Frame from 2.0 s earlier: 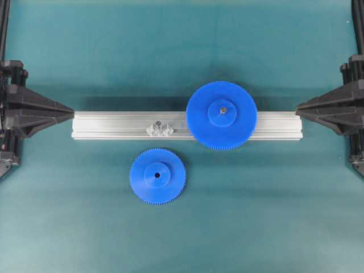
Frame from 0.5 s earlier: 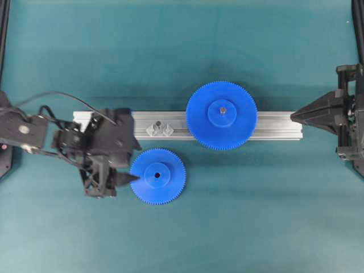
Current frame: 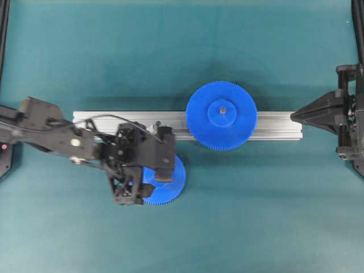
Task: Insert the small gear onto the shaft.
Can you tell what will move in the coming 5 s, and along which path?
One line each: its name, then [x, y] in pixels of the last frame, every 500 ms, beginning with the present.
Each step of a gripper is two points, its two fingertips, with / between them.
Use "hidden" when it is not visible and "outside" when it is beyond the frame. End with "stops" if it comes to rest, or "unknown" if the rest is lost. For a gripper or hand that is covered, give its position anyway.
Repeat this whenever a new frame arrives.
small blue gear: [158, 176] [158, 176] [158, 176] [158, 176] [158, 176] [158, 176] [158, 176] [163, 174] [156, 160] [150, 121] [154, 119]
robot's left gripper: [161, 156]/[159, 193] [162, 157]/[161, 193] [162, 157]/[160, 194] [162, 158]/[161, 194] [165, 158]/[164, 194] [161, 159]/[160, 193] [163, 162]/[162, 191] [170, 159]/[169, 189] [161, 142]/[159, 175] [154, 99]/[154, 135] [163, 93]/[164, 126]
robot's right gripper: [292, 117]/[292, 115] [299, 115]/[299, 114] [300, 117]/[300, 116] [300, 117]/[300, 115] [300, 117]/[300, 116] [300, 117]/[300, 116] [300, 117]/[300, 115] [300, 114]/[300, 113] stops

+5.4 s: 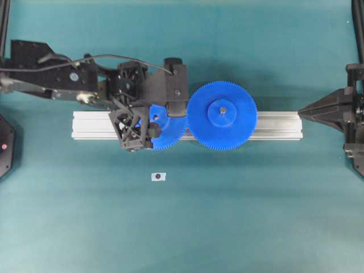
small blue gear: [157, 119] [161, 121] [164, 122] [159, 124] [159, 125] stops
robot's left gripper: [162, 103]/[163, 133] [163, 106]/[165, 135] [162, 108]/[165, 137] [154, 114]/[156, 144] [156, 115]/[158, 145] [162, 114]/[164, 145] [166, 110]/[169, 142] [164, 107]/[167, 139] [162, 107]/[166, 141] [154, 97]/[158, 134] [148, 93]/[151, 131]

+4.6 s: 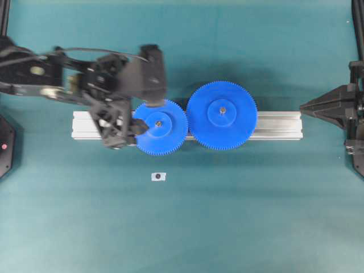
robot's left gripper: [150, 95]/[154, 132] [154, 95]/[158, 133] [157, 111]/[166, 143] [155, 99]/[164, 132] [167, 105]/[178, 135] [171, 101]/[180, 133] [142, 79]/[151, 116] [102, 78]/[108, 117] [95, 89]/[98, 130] [87, 96]/[86, 137] [83, 97]/[82, 138]
robot's right gripper: [300, 109]/[300, 108] [300, 109]/[300, 107] [301, 108]/[301, 107] [302, 108]/[302, 107] [302, 109]/[302, 108] [302, 109]/[302, 107] [302, 106]/[302, 105] [303, 105]/[303, 103] [305, 105]/[306, 104] [310, 106]/[310, 105] [309, 111]/[309, 110]

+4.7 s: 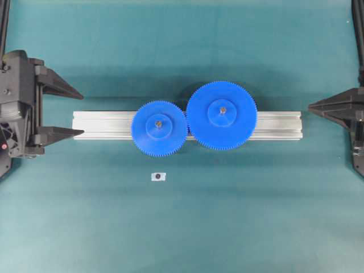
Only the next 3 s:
robot's left gripper: [85, 96]/[83, 137] [81, 96]/[79, 138] [75, 99]/[73, 139] [61, 101]/[60, 141] stops
robot's right gripper: [309, 108]/[309, 107] [310, 114]/[310, 113] [310, 117]/[310, 116] stops

